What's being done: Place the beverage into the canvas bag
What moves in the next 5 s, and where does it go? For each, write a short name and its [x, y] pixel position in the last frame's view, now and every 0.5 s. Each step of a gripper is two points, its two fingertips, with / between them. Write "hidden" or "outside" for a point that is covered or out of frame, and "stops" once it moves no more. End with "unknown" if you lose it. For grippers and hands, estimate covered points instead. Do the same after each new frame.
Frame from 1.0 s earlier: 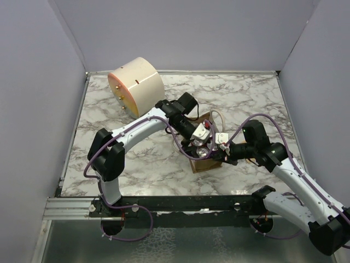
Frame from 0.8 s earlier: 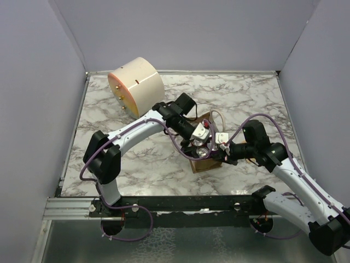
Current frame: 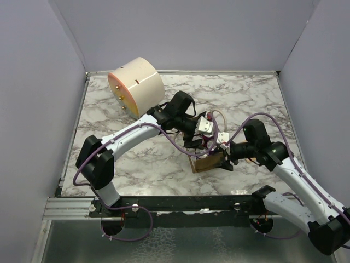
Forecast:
robot's left gripper: [208, 132]/[204, 149] [208, 134]/[204, 151] [209, 134]/[204, 151] [209, 135]/[203, 152] [202, 124]/[199, 143] [170, 93]/[180, 113] [126, 94]/[146, 105] [113, 97]/[135, 105] [99, 94]/[123, 100] [95, 95]/[120, 100] [97, 100]/[122, 105]
robot's right gripper: [213, 165]/[214, 151] [218, 159]/[220, 144] [219, 158]/[222, 143] [220, 158]/[223, 143] [225, 149]/[231, 135] [236, 130]/[247, 120] [239, 125]/[259, 114] [242, 121]/[263, 113] [249, 114]/[273, 106] [249, 120]/[274, 111] [248, 122]/[272, 113]

